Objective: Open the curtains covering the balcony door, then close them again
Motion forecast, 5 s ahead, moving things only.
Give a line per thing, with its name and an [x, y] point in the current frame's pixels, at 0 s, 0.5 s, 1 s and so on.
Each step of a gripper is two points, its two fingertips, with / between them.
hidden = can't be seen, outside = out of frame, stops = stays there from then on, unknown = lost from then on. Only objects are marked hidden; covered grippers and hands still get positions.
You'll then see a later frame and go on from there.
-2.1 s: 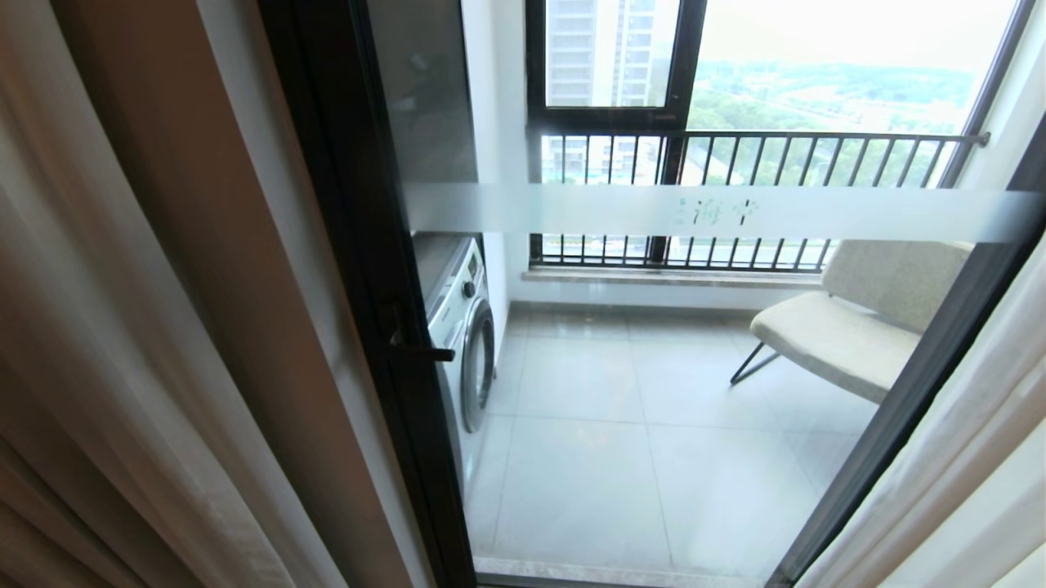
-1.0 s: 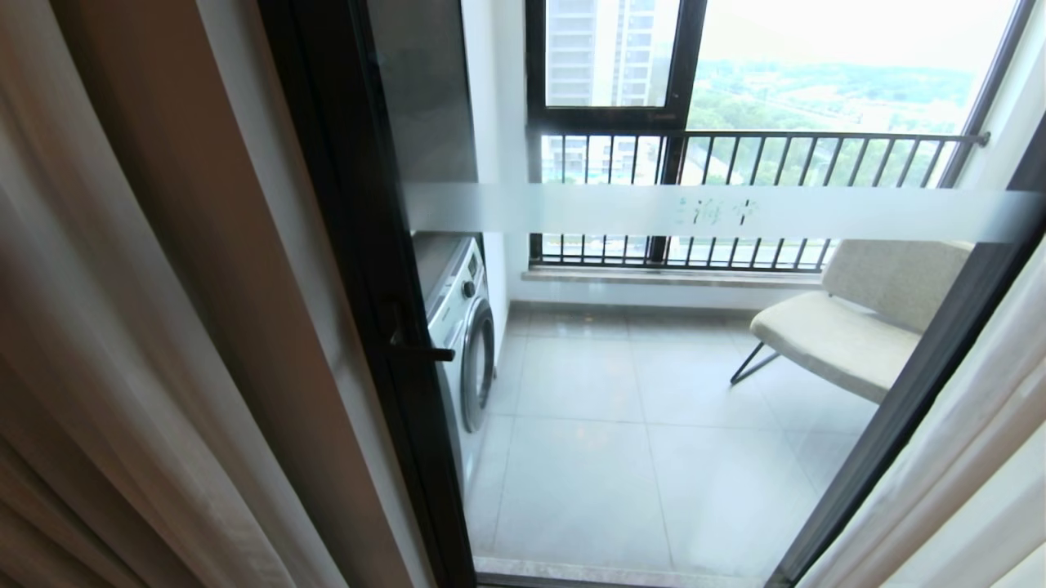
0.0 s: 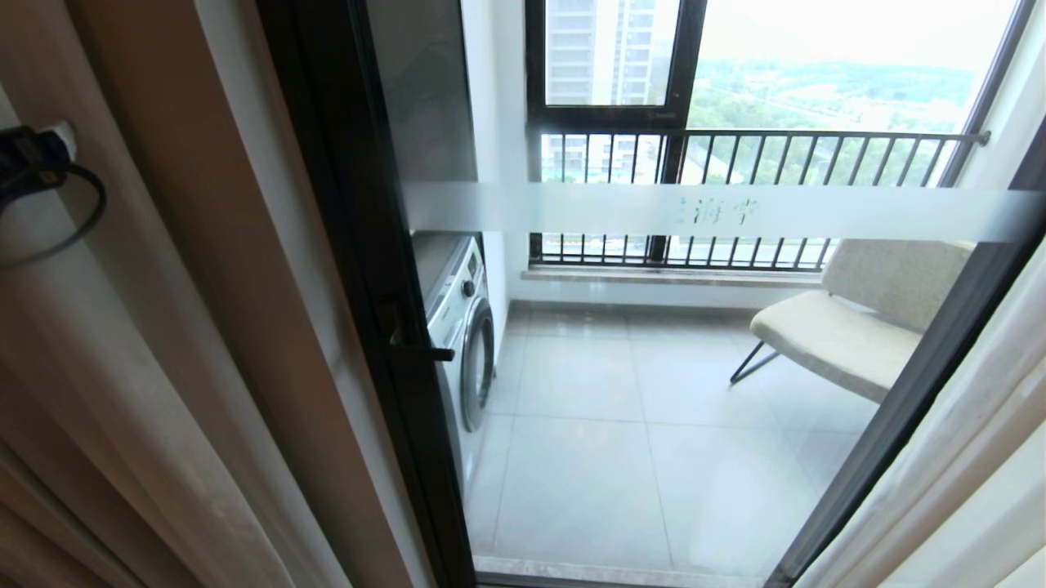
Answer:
white sheer curtain: [105, 350] [107, 347] [110, 344] [115, 339] [134, 326] [155, 320] [174, 320] stops
robot gripper: [70, 131]/[26, 124] [56, 125]/[23, 117] [42, 120]/[21, 111] [42, 92]/[30, 82] [85, 88]/[76, 75] [130, 92]/[122, 78] [167, 90]/[158, 76] [174, 90]/[166, 75] [180, 91]/[172, 76] [190, 87]/[182, 73] [203, 82]/[195, 67]

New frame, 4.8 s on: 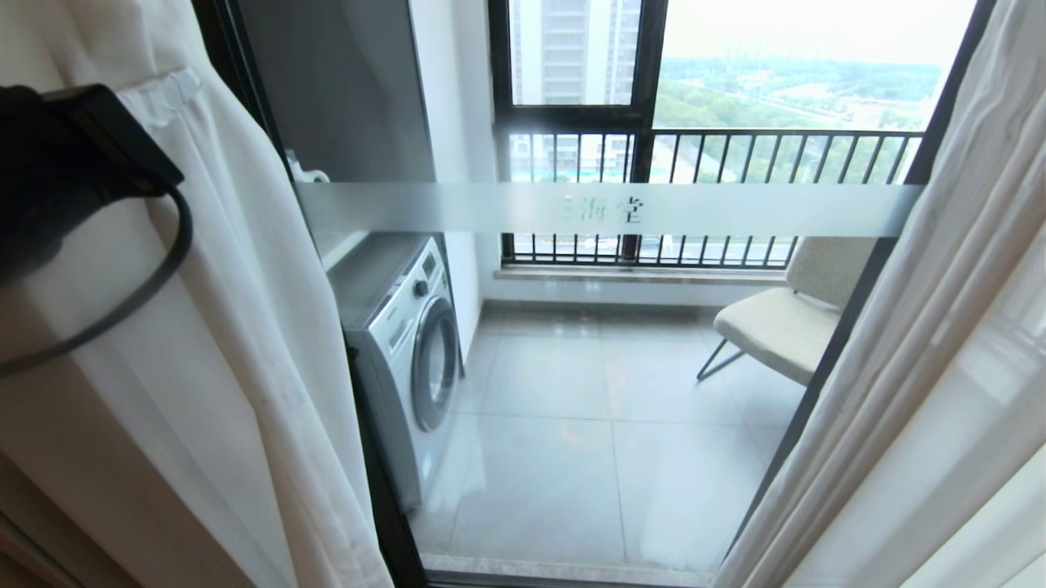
white sheer curtain: [167, 317] [173, 318] [180, 320] [183, 320] [180, 320] [178, 326] [177, 331] [174, 335] [171, 339] [167, 343] [176, 347]
robot gripper: [199, 82]/[191, 67] [208, 82]/[200, 68] [217, 83]/[209, 69] [221, 82]/[213, 67] [222, 80]/[214, 65] [225, 79]/[217, 65] [228, 79]/[220, 64] [229, 79]/[221, 64] [230, 80]/[222, 65] stops

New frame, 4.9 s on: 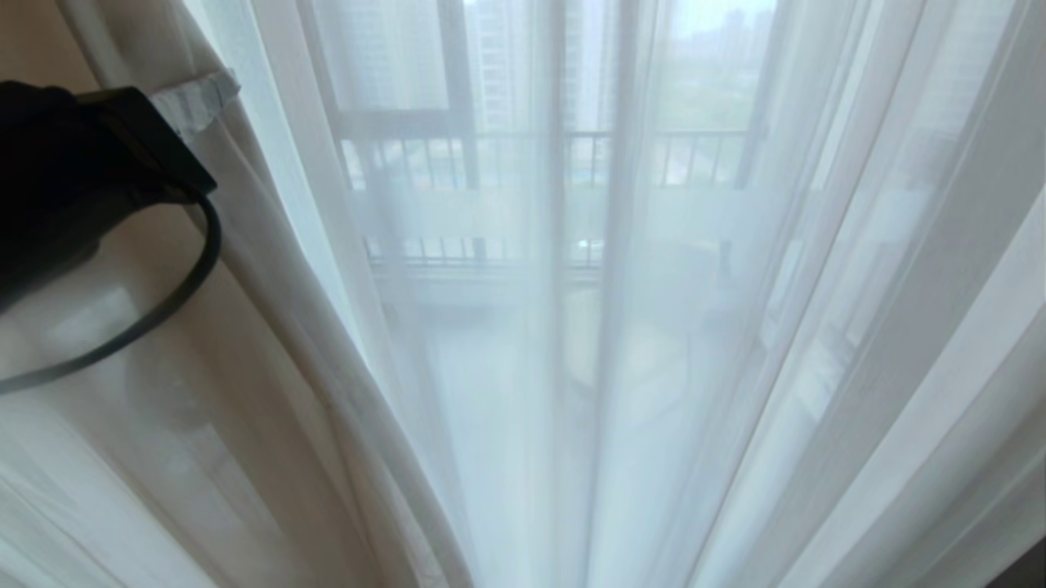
white sheer curtain: [177, 346] [173, 349] [164, 350] [157, 350] [166, 345] [214, 327] [236, 318] [192, 336] [158, 345] [148, 344] [144, 346]
robot gripper: [239, 85]/[230, 70] [226, 80]/[218, 66] [210, 79]/[201, 64] [199, 76]/[191, 61] [224, 71]/[217, 56] [336, 60]/[329, 43] [386, 53]/[379, 36] [265, 58]/[255, 41] [70, 62]/[49, 40] [12, 105]/[4, 80] [20, 118]/[0, 101]

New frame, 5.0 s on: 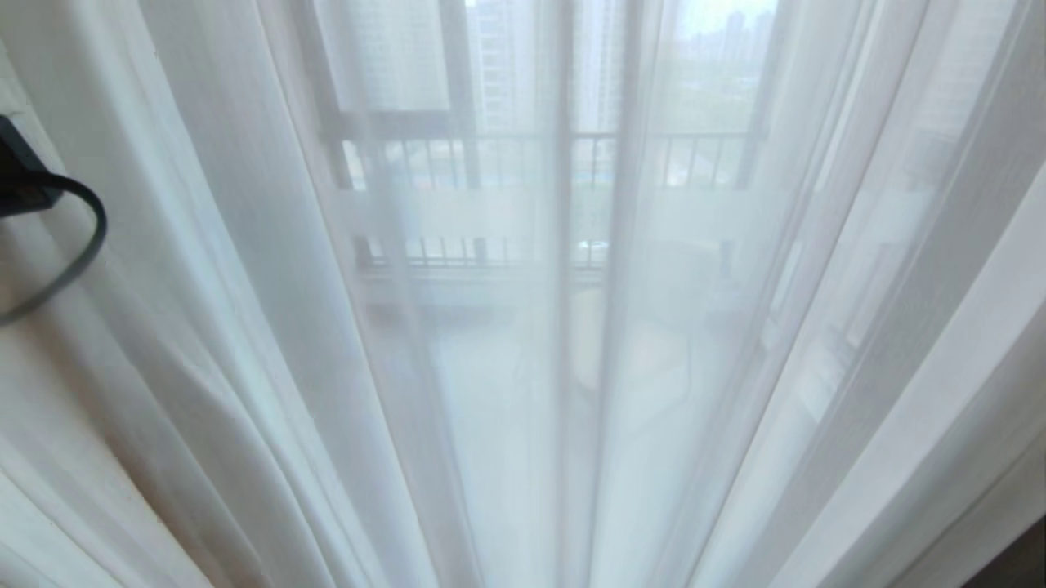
robot gripper: [20, 118]/[0, 101] [45, 127]/[3, 118] outside outside outside outside outside outside outside outside outside

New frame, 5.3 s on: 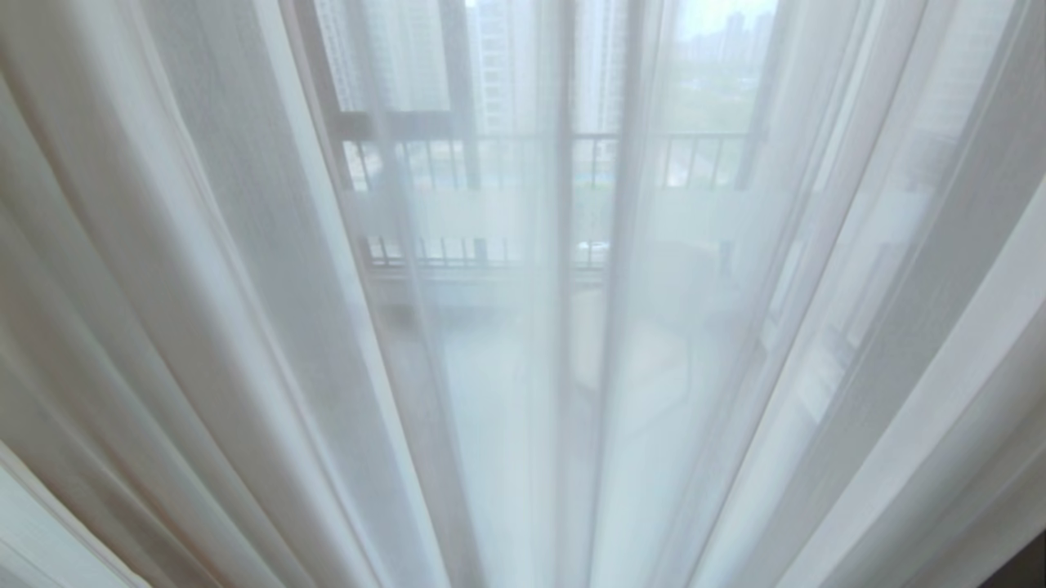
white sheer curtain: [137, 350] [152, 342] [190, 323] [227, 309] [269, 301] [310, 294] [346, 289] [382, 284] [426, 279] [493, 276] [557, 279]

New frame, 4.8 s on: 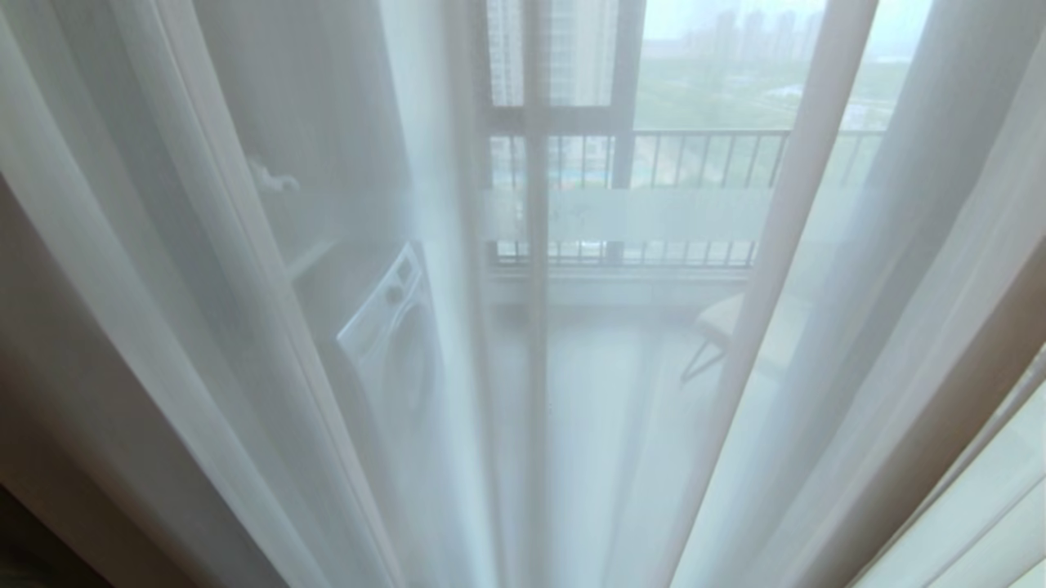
white sheer curtain: [533, 278] [592, 281] [625, 281] [639, 281] stops

